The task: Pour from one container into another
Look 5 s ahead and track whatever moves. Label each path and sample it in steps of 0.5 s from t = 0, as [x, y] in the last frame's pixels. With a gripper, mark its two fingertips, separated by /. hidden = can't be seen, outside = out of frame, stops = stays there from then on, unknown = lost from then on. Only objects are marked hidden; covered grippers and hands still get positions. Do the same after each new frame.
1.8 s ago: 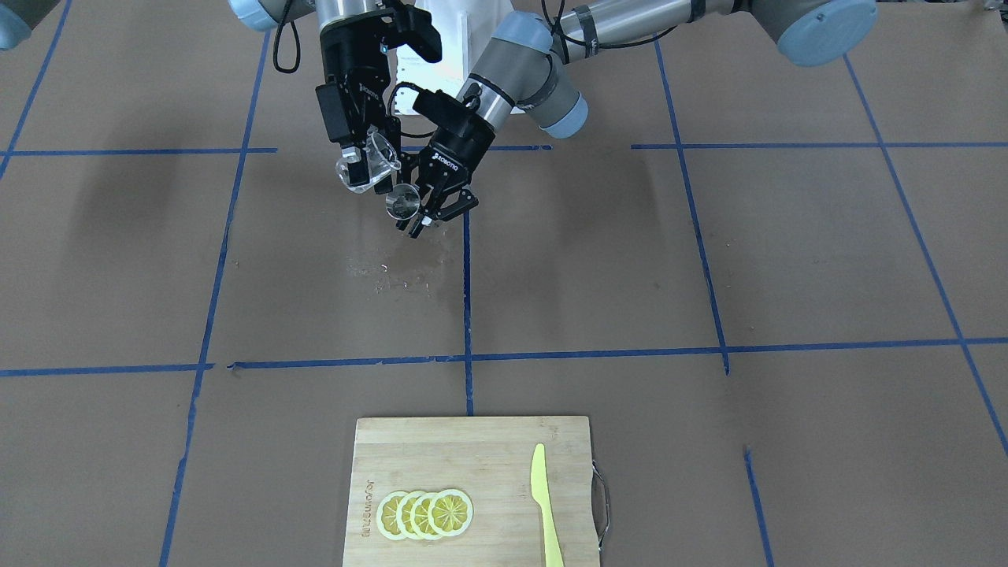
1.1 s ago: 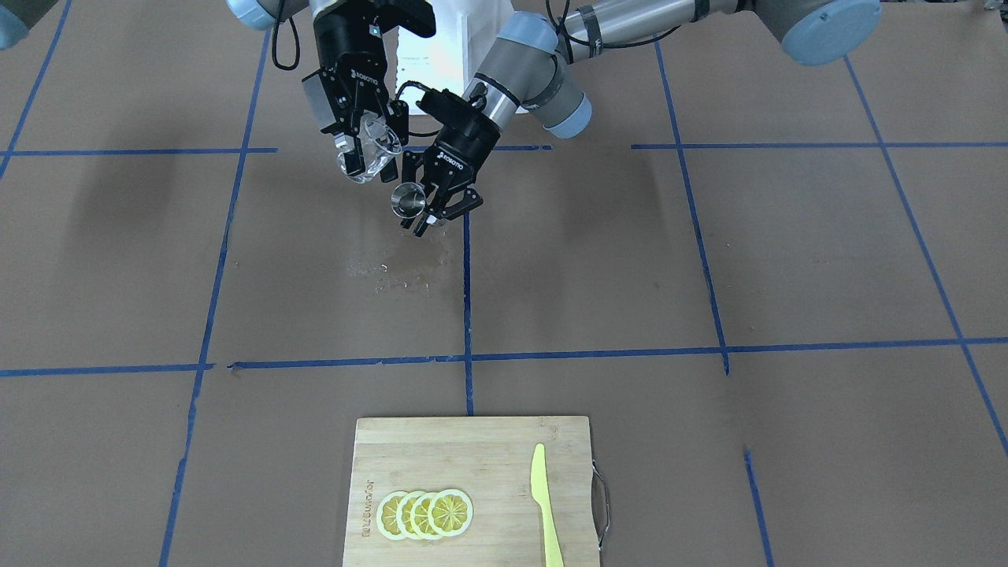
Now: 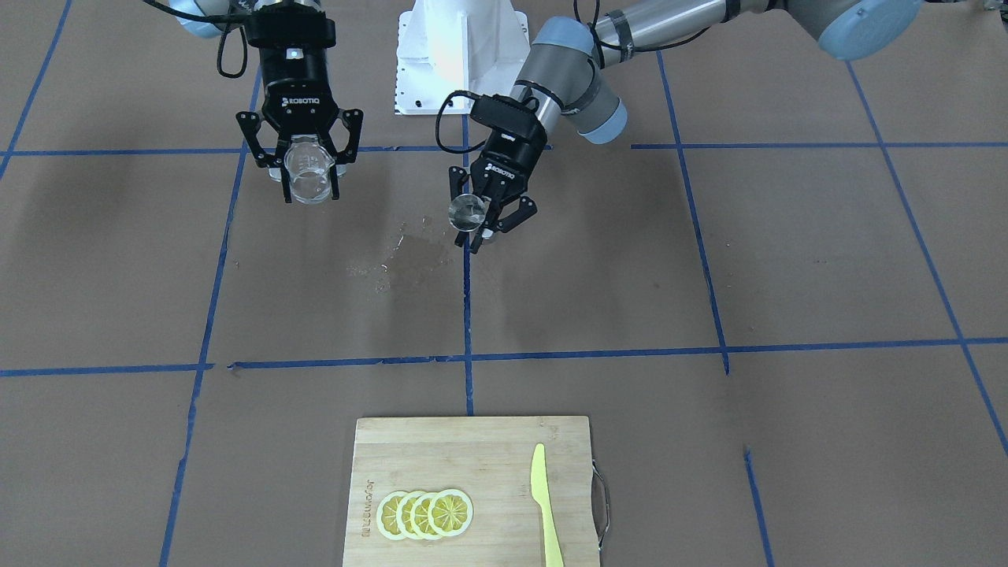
clear glass measuring cup: [309, 173] [253, 187] [235, 191] [225, 194] [223, 195] [222, 196] [211, 199] [185, 206] [159, 213] [150, 217] [145, 220]
steel double-cone jigger: [466, 219] [553, 232] [606, 238] [655, 243] [706, 243] [757, 244] [792, 246] [800, 249] [808, 253] [802, 251] [794, 249]
robot's left gripper: [470, 252]/[458, 246] [553, 265]/[540, 262] [622, 276]/[609, 275] [658, 281]/[645, 281] [700, 283]/[687, 283] [768, 269]/[756, 270] [801, 277]/[790, 280] [811, 281]/[800, 284] [817, 283]/[807, 286] [829, 280]/[818, 283] [819, 280]/[808, 283]
robot's right gripper: [337, 196]/[296, 199] [284, 214]/[243, 216] [253, 219]/[211, 221] [249, 222]/[208, 224] [247, 224]/[205, 226] [246, 225]/[205, 227] [244, 225]/[203, 227] [209, 239]/[169, 238] [175, 244]/[137, 241] [165, 246]/[127, 242] [162, 249]/[126, 244]

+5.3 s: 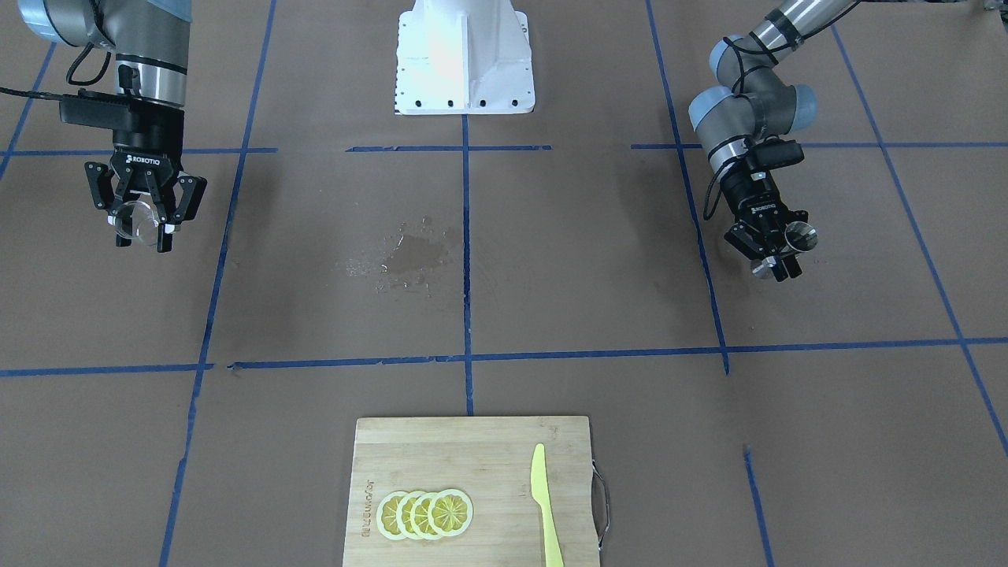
clear glass measuring cup: [142, 222] [141, 223] [140, 225] [138, 230] [135, 237] [133, 243] stops
steel double-cone jigger: [787, 247] [774, 246] [761, 245] [756, 244] [753, 244] [751, 244] stops
robot's left gripper: [795, 276]/[784, 279] [775, 275]/[764, 277] [767, 273]/[756, 275] [762, 271]/[751, 273] [759, 271]/[748, 273] [758, 271]/[745, 274] [762, 270]/[741, 274] [769, 261]/[720, 270] [758, 260]/[709, 268] [768, 251]/[719, 260] [766, 234]/[717, 241]
robot's right gripper: [162, 251]/[126, 246] [161, 253]/[125, 248] [162, 253]/[125, 248] [158, 259]/[122, 253] [152, 269]/[118, 262] stops

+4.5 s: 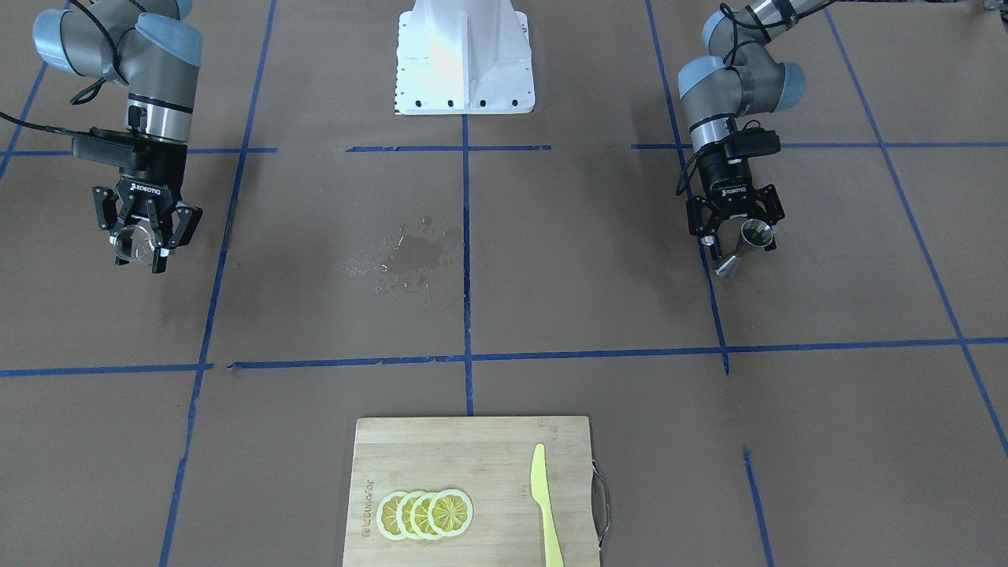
clear glass measuring cup: [140, 243] [141, 243] [141, 244] [151, 241] [171, 235] [188, 230] [193, 231] stops
robot's left gripper: [769, 251]/[719, 260] [766, 234]/[716, 241] [753, 213]/[703, 216] [743, 203]/[694, 205] [738, 195]/[689, 196] [739, 190]/[690, 191] [737, 189]/[688, 189] [734, 187]/[685, 187] [713, 173]/[665, 171] [695, 159]/[647, 154] [681, 146]/[634, 140]
robot's right gripper: [156, 272]/[124, 264] [154, 274]/[122, 266] [154, 274]/[123, 266] [159, 271]/[129, 263] [179, 262]/[150, 255] [207, 253]/[178, 248] [220, 254]/[191, 250] [218, 254]/[179, 248] [225, 250]/[171, 241] [226, 242]/[171, 234] [235, 214]/[179, 209]

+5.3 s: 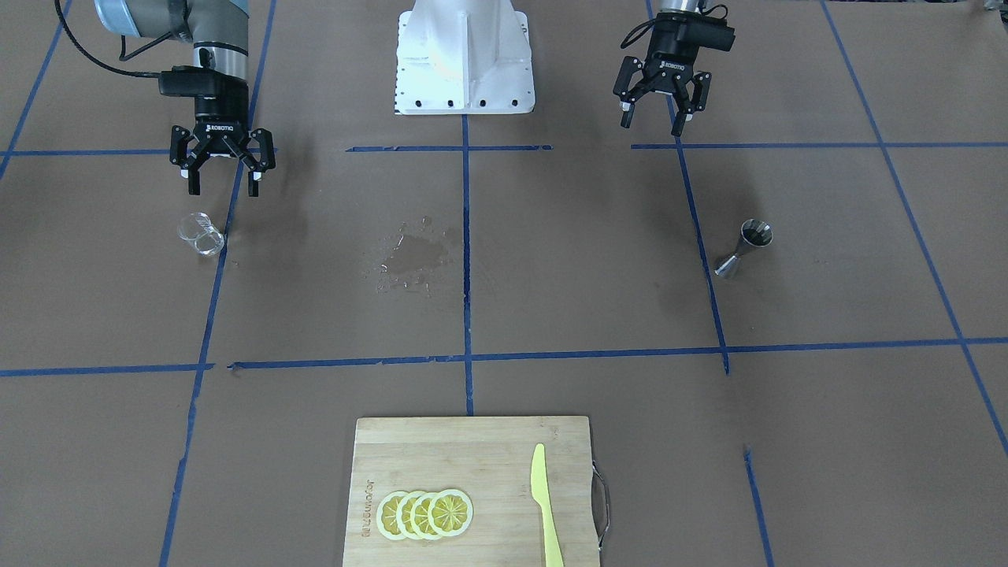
robot's left gripper: [669, 130]/[622, 122] [651, 107]/[604, 95] [653, 107]/[603, 91] [680, 128]/[623, 109] [787, 187]/[719, 165] [979, 268]/[898, 245] outside outside outside stops
robot's right gripper: [254, 192]/[200, 191] [254, 169]/[198, 168] [244, 169]/[185, 168] [191, 191]/[124, 189] [101, 227]/[25, 233] [1, 233]/outside outside outside outside outside outside

